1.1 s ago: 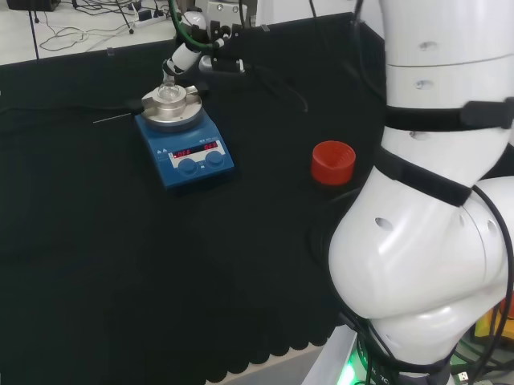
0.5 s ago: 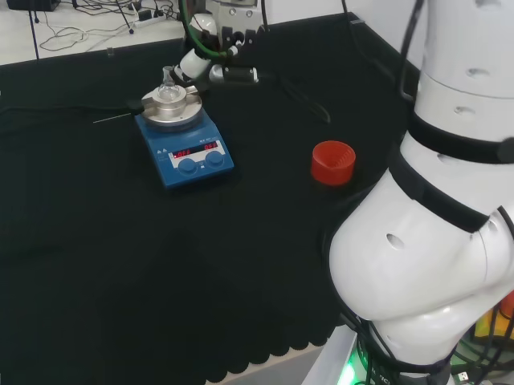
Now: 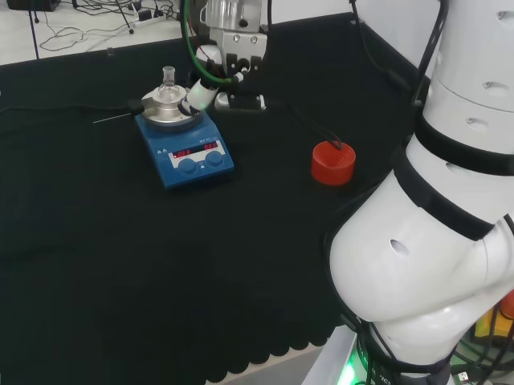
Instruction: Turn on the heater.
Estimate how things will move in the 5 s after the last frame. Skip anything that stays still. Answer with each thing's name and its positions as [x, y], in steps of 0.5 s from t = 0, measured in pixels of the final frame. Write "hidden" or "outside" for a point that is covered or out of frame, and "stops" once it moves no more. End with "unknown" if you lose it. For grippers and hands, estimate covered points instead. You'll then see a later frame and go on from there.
robot's hand: [190, 99] [205, 133] [212, 142] [201, 154] [199, 163] [203, 164] [203, 164] [204, 165] stops

